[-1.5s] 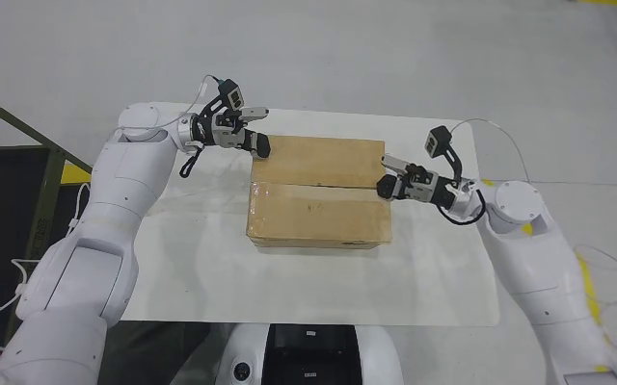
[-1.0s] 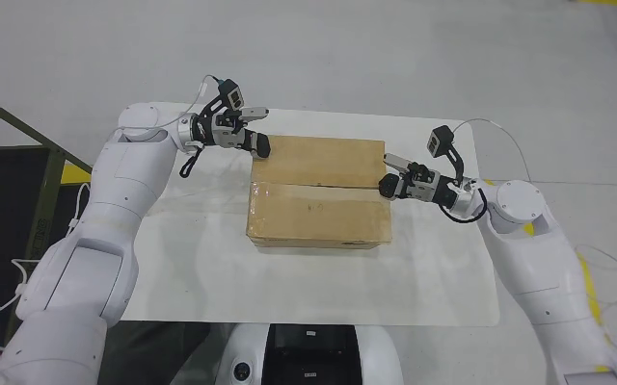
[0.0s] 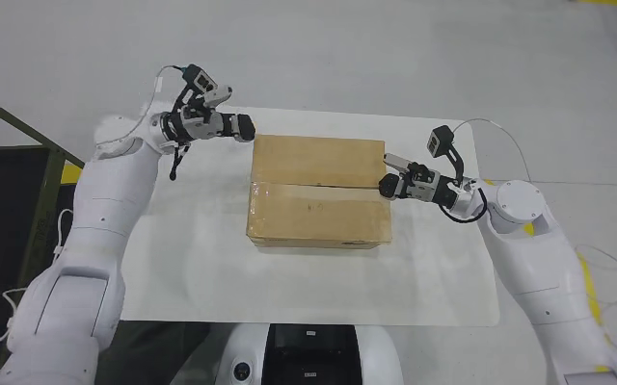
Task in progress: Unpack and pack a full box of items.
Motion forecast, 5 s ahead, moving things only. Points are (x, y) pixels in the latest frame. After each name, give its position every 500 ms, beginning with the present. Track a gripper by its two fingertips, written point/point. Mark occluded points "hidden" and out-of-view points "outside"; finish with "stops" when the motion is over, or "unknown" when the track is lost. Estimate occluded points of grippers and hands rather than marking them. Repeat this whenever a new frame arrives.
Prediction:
robot's left gripper: (258, 126)/(226, 89) (223, 132)/(172, 101) (209, 141)/(163, 110) (209, 140)/(160, 108) (196, 174)/(145, 155) (188, 180)/(137, 165) (204, 211)/(160, 196) (223, 215)/(195, 193) (217, 202)/(186, 179) (208, 196)/(184, 179) (203, 192)/(187, 180)

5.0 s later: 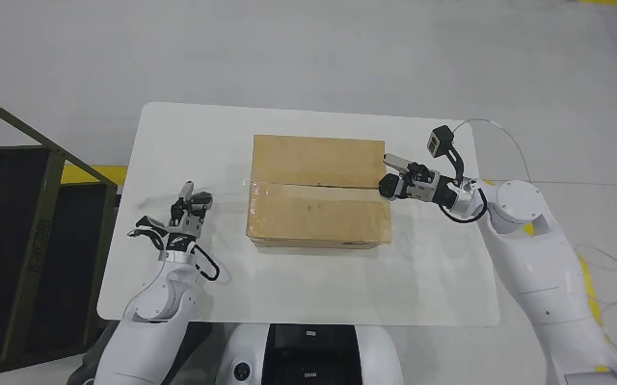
clear packing tape strip: (196, 201) (192, 199) (189, 196) (185, 193) (189, 177) (220, 165) (256, 169) (276, 181) (284, 187) (290, 190) (292, 190)
robot's left gripper: (203, 192)/(187, 180) (200, 190)/(191, 183) (195, 187)/(192, 185) (187, 182)/(187, 182) (196, 166)/(192, 164) (248, 155)/(245, 153) (286, 163)/(285, 160) (309, 176)/(310, 173) (315, 191)/(327, 178) (298, 195)/(293, 184) (216, 167)/(178, 144)

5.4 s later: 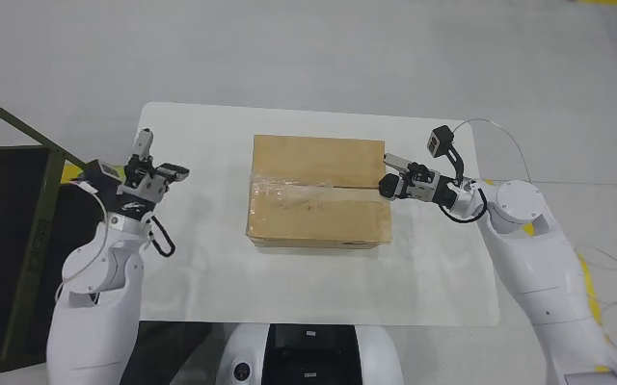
clear packing tape strip: (292, 190) (292, 190) (292, 190) (299, 190) (305, 191) (307, 191) stops
robot's left gripper: (181, 160)/(145, 131) (152, 143)/(112, 112) (143, 135)/(101, 104) stops
robot's right gripper: (386, 155)/(381, 186) (386, 155)/(381, 186) (385, 155)/(381, 186) (380, 160)/(373, 187) (335, 169)/(342, 187) (318, 168)/(326, 183) (318, 169)/(325, 185) (329, 135)/(328, 169) (329, 133)/(334, 171) (330, 131)/(335, 169) (343, 147)/(345, 176)

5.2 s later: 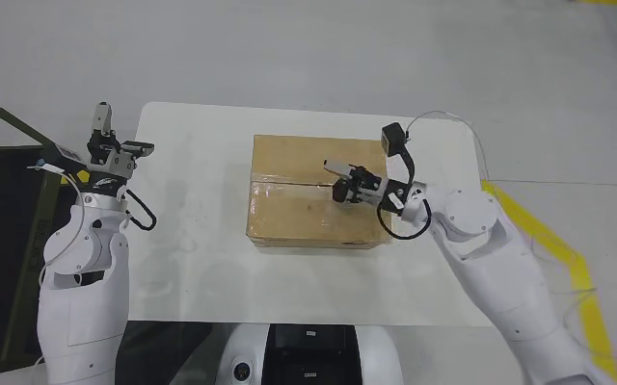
clear packing tape strip: (310, 191) (314, 189) (319, 187) stops
robot's right gripper: (326, 161)/(335, 187) (326, 144)/(338, 175) (381, 129)/(379, 165) (412, 128)/(407, 154) (423, 161)/(412, 164) (417, 163)/(411, 162) (396, 179)/(416, 161) (385, 181)/(402, 163) (380, 189)/(397, 170) (386, 177)/(390, 174) (386, 183)/(387, 182)

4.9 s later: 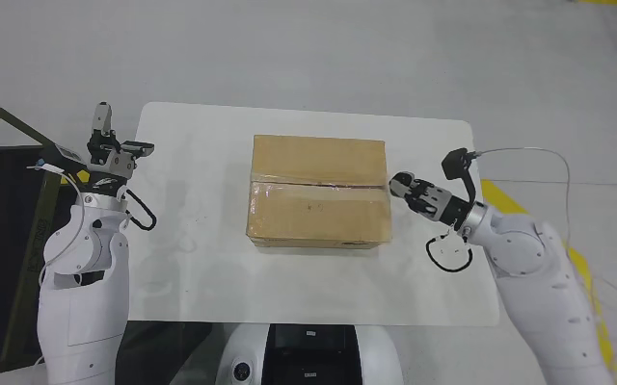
brown cardboard box: (319, 191) (319, 191) (323, 193) (327, 196) (330, 199) (334, 200) (338, 201) stops
clear packing tape strip: (322, 186) (323, 188) (327, 188) (332, 189) (336, 191) (337, 193) stops
robot's right gripper: (387, 182)/(388, 181) (386, 182)/(387, 182) (388, 179)/(388, 179) (404, 165)/(404, 165) (411, 168)/(412, 168) (408, 174)/(408, 174) (409, 172)/(409, 172) (408, 171)/(409, 171) (417, 158)/(443, 171) (405, 151)/(428, 158) (364, 169)/(364, 169)

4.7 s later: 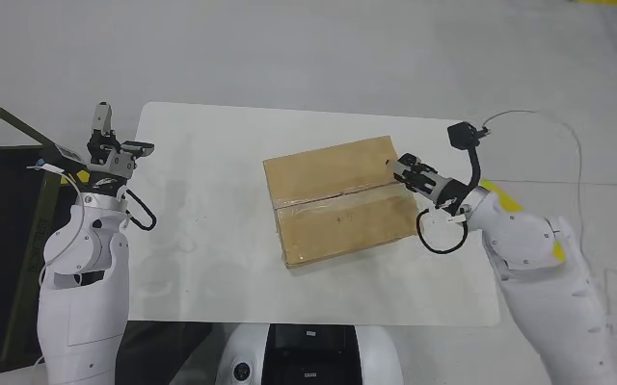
robot's right gripper: (384, 161)/(396, 162) (352, 173)/(352, 173) (349, 180)/(349, 180) (356, 181)/(357, 181) (378, 178)/(378, 178) (400, 170)/(400, 170) (411, 161)/(412, 161) (378, 167)/(378, 167) (373, 168)/(374, 168) (359, 174)/(360, 174) (310, 196)/(310, 196)

